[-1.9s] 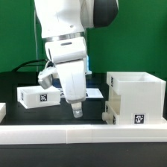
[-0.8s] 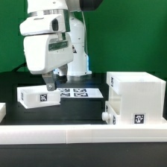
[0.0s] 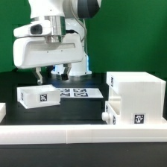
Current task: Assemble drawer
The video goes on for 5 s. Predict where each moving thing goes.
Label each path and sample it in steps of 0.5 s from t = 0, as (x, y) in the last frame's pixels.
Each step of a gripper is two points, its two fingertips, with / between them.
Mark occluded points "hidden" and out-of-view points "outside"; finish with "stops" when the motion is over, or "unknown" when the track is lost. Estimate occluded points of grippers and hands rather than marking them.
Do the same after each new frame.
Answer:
white drawer with knob: (39, 97) (39, 97) (39, 97) (39, 97) (39, 97) (38, 97) (43, 97) (54, 95) (70, 90) (75, 91) (80, 92)
gripper: (43, 84)/(63, 81) (43, 84)/(62, 81) (42, 86)/(61, 83) (42, 93)/(60, 90) (41, 98)/(59, 95) (47, 97)/(54, 96) (52, 97)/(53, 96) (62, 94)/(63, 94) (75, 89)/(75, 89) (73, 89)/(73, 89) (72, 90)/(72, 90)

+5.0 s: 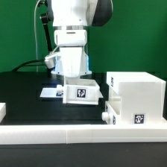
white drawer with knob: (80, 92) (80, 93) (80, 94) (81, 94) (83, 95) (90, 97) (93, 98) (94, 98) (94, 99) (96, 99) (98, 99)
gripper: (72, 90)/(72, 90) (72, 91)/(72, 91) (71, 90)/(71, 90) (71, 91)/(71, 90) (77, 91)/(77, 90) (80, 94)/(80, 93) (80, 95)/(80, 94) (81, 95)/(81, 95) (82, 96)/(82, 95) (83, 97)/(82, 96) (85, 96)/(84, 96)

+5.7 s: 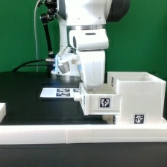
white drawer with knob: (101, 99) (105, 99) (106, 100) (106, 100) (106, 100) (106, 100) (106, 100) (106, 100) (108, 100) (112, 99) (112, 99)
gripper: (89, 96)/(89, 96) (94, 96)/(93, 96) (95, 99)/(92, 93) (95, 88)/(90, 81) (78, 75)/(76, 69) (71, 86)/(68, 78) (67, 104)/(64, 94) (81, 111)/(78, 101) (83, 110)/(79, 100) (89, 110)/(85, 100) (88, 110)/(86, 100)

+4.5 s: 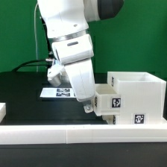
white drawer with knob: (112, 99) (112, 99) (112, 98) (112, 98) (105, 99) (105, 99) (105, 100) (105, 100) (110, 99) (122, 99) (127, 99)
white drawer cabinet: (136, 99) (136, 99) (137, 98) (137, 98) (130, 99) (130, 99) (130, 99) (131, 99) (132, 99) (136, 99) (136, 99)
white drawer with knob: (129, 115) (129, 115) (129, 115) (130, 115) (123, 115) (124, 115) (124, 115) (124, 115) (126, 115) (129, 115) (129, 115)
gripper: (89, 110)/(85, 100) (88, 110)/(86, 100) (89, 106)/(88, 97) (89, 107)/(89, 97) (81, 107)/(81, 98) (81, 109)/(80, 99) (75, 113)/(69, 103) (74, 111)/(70, 101) (87, 107)/(84, 98) (99, 108)/(95, 99) (109, 108)/(104, 98)

